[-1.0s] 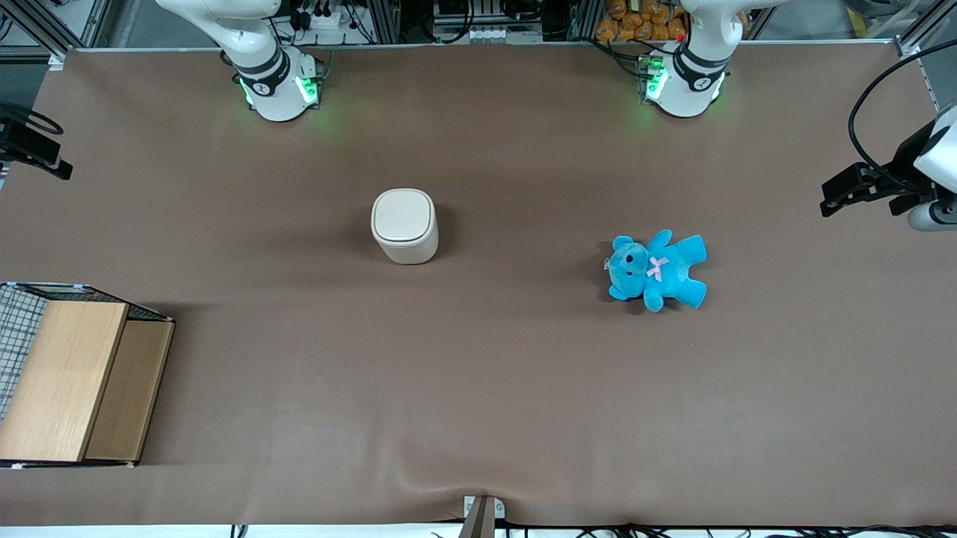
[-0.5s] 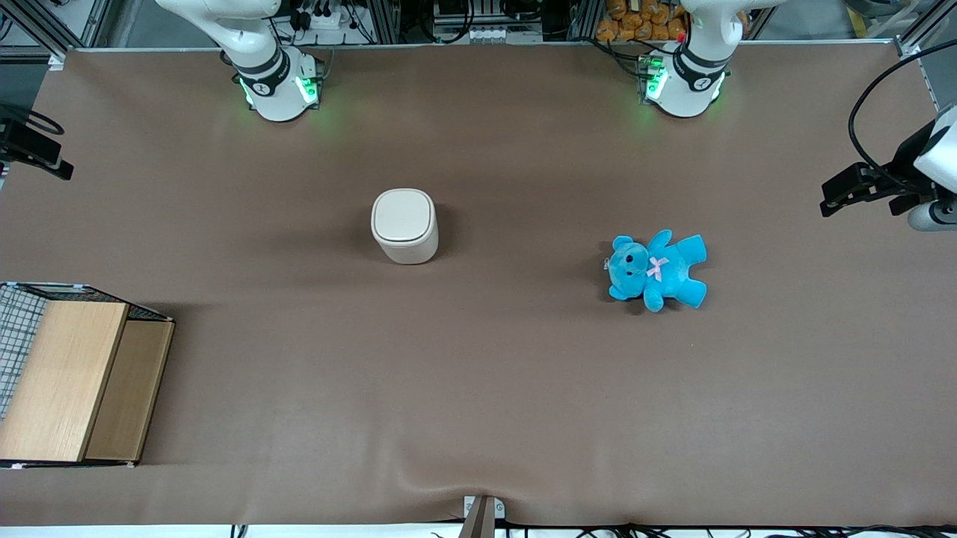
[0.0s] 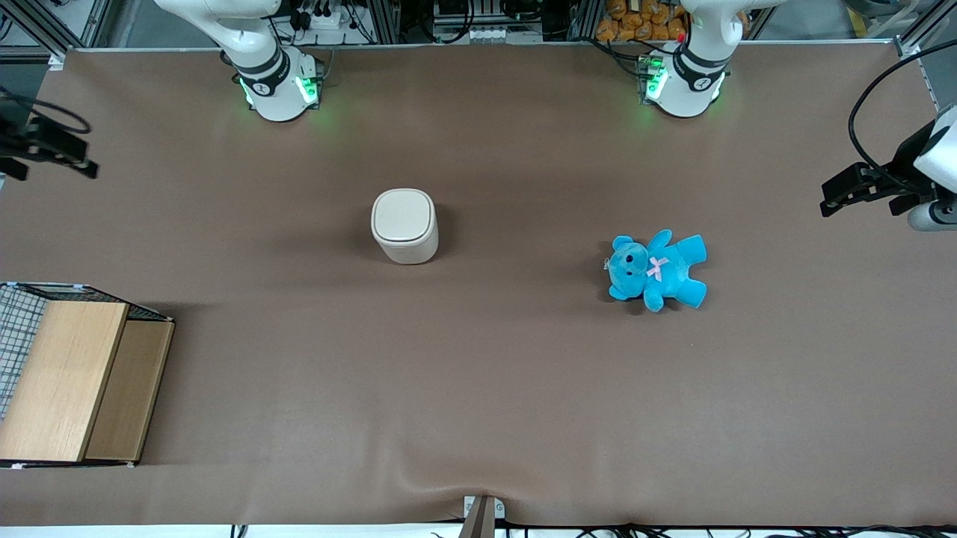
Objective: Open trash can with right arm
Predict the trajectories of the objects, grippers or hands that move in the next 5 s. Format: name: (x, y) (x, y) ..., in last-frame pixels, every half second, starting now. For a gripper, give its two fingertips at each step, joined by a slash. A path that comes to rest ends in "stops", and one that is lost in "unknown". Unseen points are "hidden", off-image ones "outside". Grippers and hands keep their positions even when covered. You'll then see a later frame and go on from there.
gripper: (27, 175)/(92, 173) (133, 173)/(195, 161) (232, 173)/(290, 160) (281, 179)/(335, 169) (317, 189)/(363, 183) (353, 194)/(363, 193) (373, 205)/(374, 205) stops

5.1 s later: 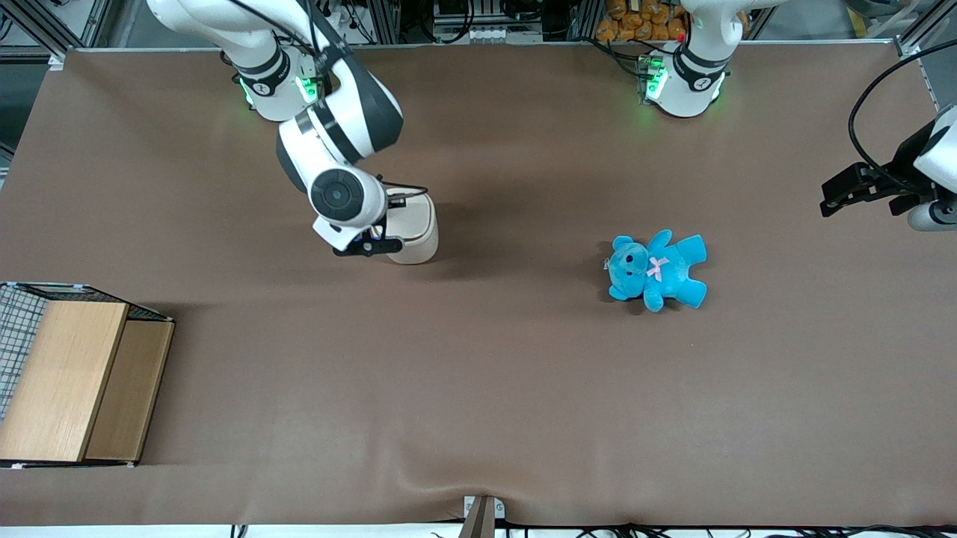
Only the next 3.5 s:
gripper: (378, 203)/(378, 203) (356, 177)/(357, 177) (270, 215)/(270, 215) (172, 213)/(173, 213) (73, 182)/(90, 179) outside/(65, 135) stops

